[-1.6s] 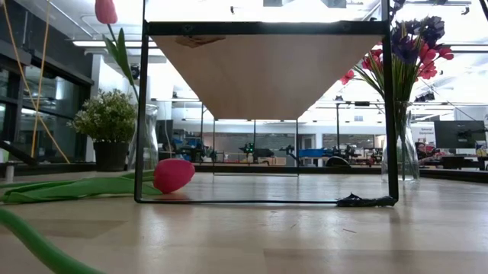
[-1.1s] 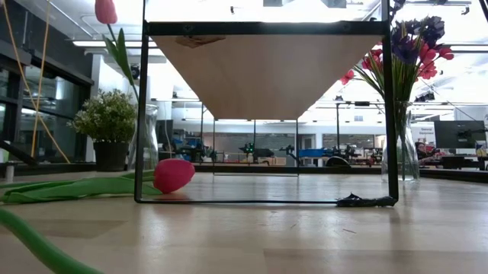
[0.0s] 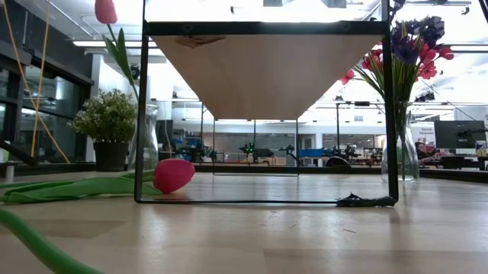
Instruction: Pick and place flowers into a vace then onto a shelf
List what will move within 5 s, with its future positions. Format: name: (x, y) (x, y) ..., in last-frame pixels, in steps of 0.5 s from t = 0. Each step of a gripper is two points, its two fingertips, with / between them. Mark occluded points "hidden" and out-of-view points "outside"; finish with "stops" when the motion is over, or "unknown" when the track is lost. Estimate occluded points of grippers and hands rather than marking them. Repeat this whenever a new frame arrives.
pale tulip: hidden hidden hidden hidden hidden hidden hidden hidden (195, 23) (187, 37) (183, 47)
robot's left gripper: outside outside outside outside outside outside outside outside (194, 5)/(194, 5) (195, 40)/(195, 39) (192, 59)/(193, 59)

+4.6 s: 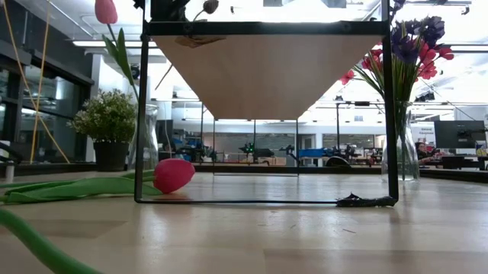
pale tulip: (185, 40) (183, 48) (180, 56) (178, 62) (176, 60) (174, 63) (173, 66) (171, 68) (168, 67) (162, 65) (161, 65)
robot's left gripper: (193, 42)/(193, 41) (191, 61)/(192, 60) (186, 61)/(186, 60) (182, 67)/(183, 67) (182, 65)/(182, 65) (179, 69)/(180, 69) (178, 72)/(181, 71) (179, 75)/(181, 73) (173, 76)/(175, 74) (166, 74)/(168, 73) (166, 75)/(168, 73)

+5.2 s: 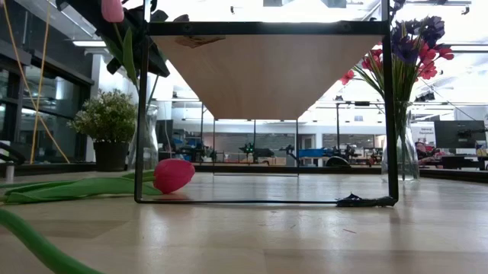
pale tulip: (161, 65) (165, 84) (172, 95) stops
robot's left gripper: (166, 75)/(168, 73) (164, 76)/(170, 72) (164, 66)/(174, 57) (164, 9)/outside outside outside outside (68, 22)/(87, 13) (26, 118)/(41, 121) (38, 147)/(50, 149) (50, 144)/(55, 148)

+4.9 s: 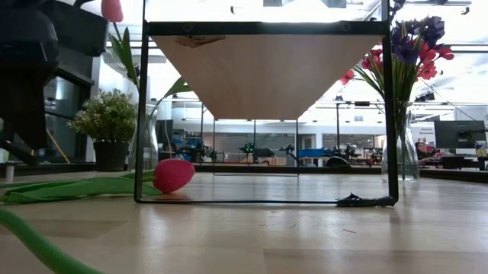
yellow tulip: (103, 180) (103, 180) (103, 180) (106, 179) (108, 167) (106, 140) (96, 102) (84, 27) hidden hidden hidden
robot's left gripper: (48, 145)/(52, 148) (65, 146)/(75, 152) (70, 184)/(83, 190) (68, 197)/(76, 200) (68, 199)/(70, 200) (73, 168)/(73, 169) (41, 91)/(41, 91) outside outside outside outside

